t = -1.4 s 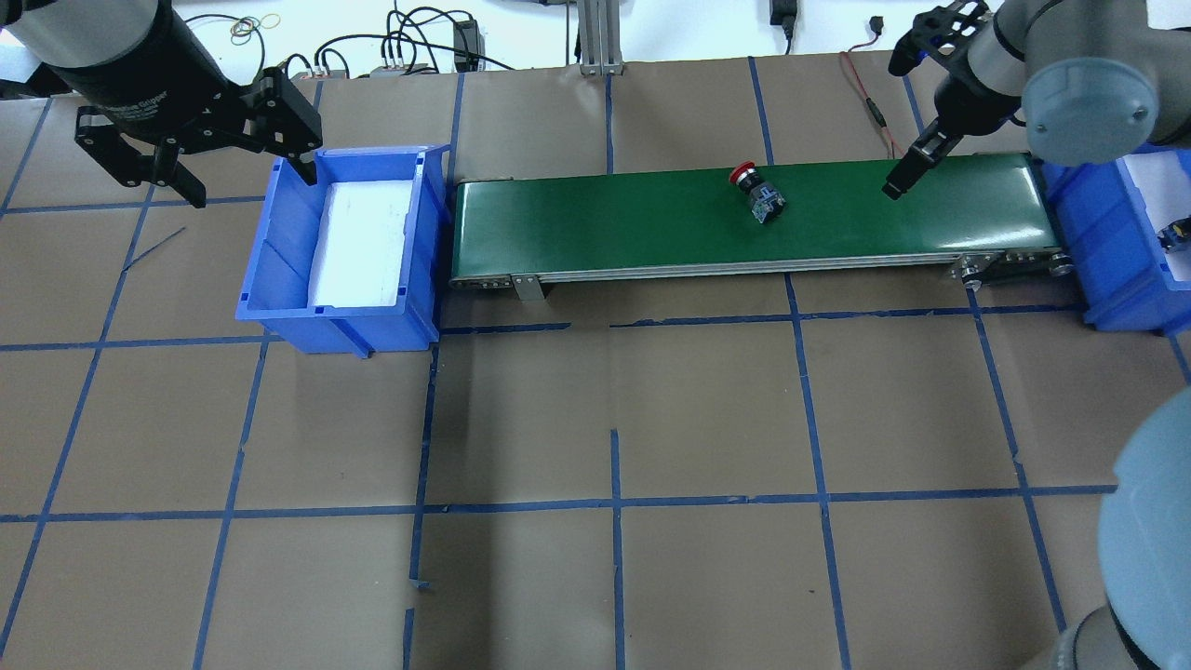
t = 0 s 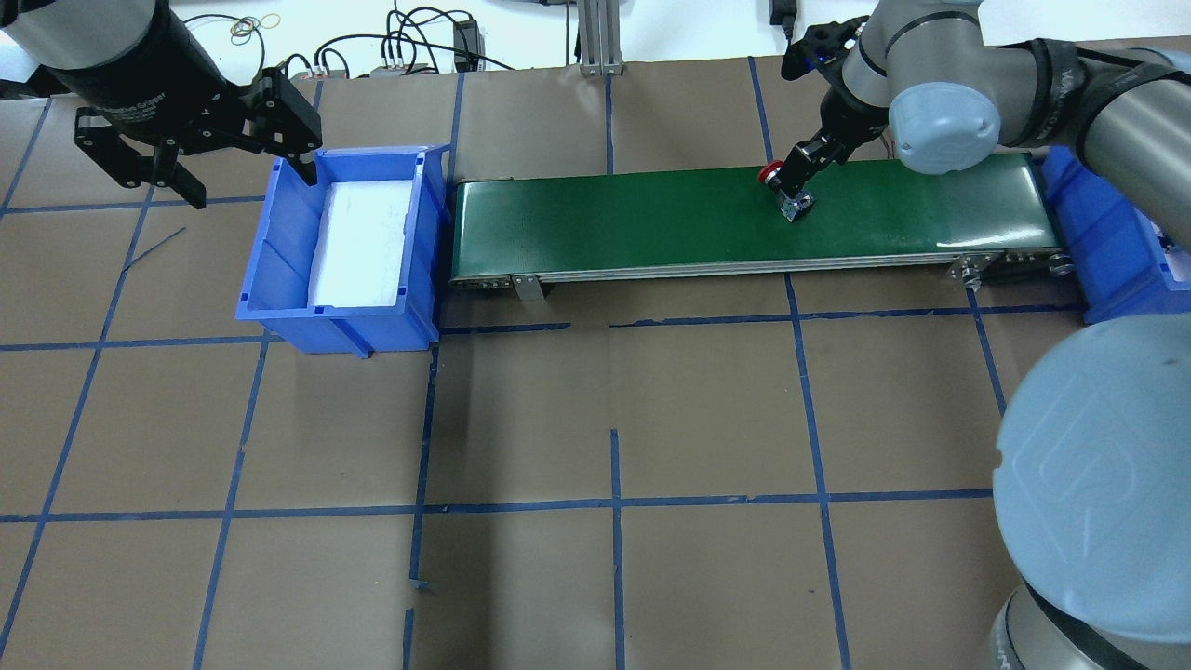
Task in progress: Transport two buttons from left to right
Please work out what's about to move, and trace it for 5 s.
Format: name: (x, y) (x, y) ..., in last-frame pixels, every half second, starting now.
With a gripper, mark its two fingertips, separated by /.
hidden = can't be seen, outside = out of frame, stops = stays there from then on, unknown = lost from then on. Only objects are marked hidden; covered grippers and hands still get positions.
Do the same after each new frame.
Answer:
red-capped push button: (787, 192) (798, 191) (810, 187) (848, 153) (988, 153) (1131, 153) (1182, 172) (1166, 210) (1159, 218) stops
robot's right gripper: (790, 191)/(836, 161) (785, 198)/(826, 172) (796, 193)/(813, 182) (838, 155)/(856, 143) (961, 129)/(983, 118) (1125, 137)/(1153, 129) (1183, 175)/outside (1152, 205)/(1177, 203) (1147, 214)/(1180, 211) (1179, 186)/outside (1181, 162)/outside

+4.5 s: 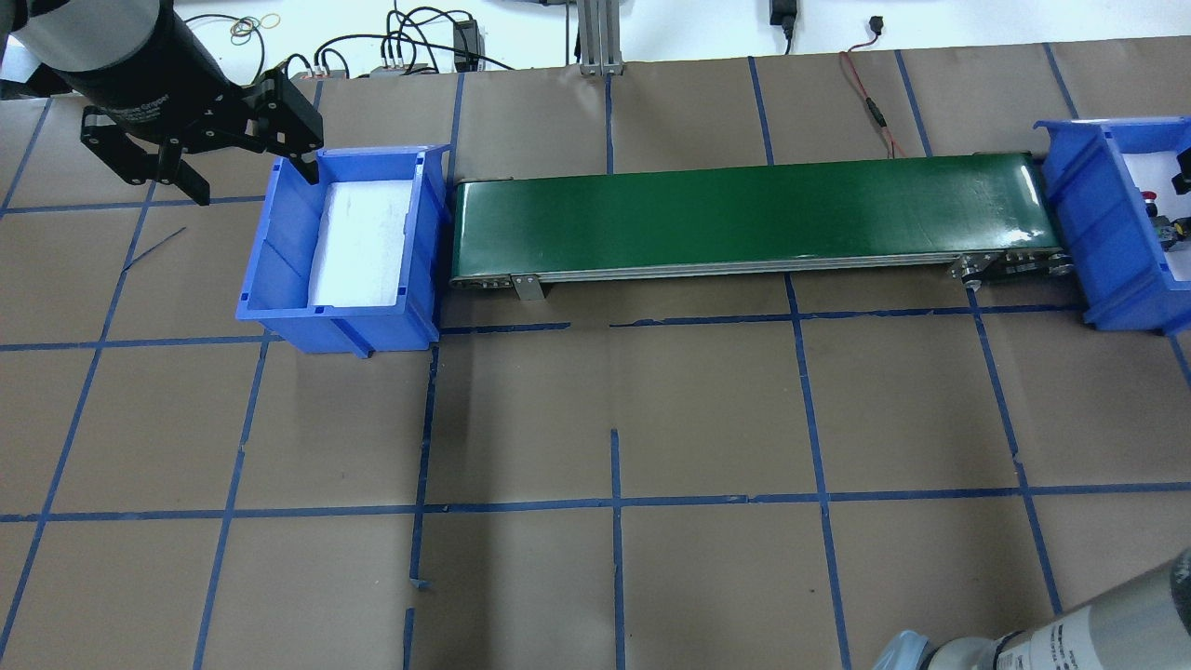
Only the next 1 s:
robot's right gripper: (1182, 185)/outside (1176, 160)/outside (1090, 158)/(1184, 140)

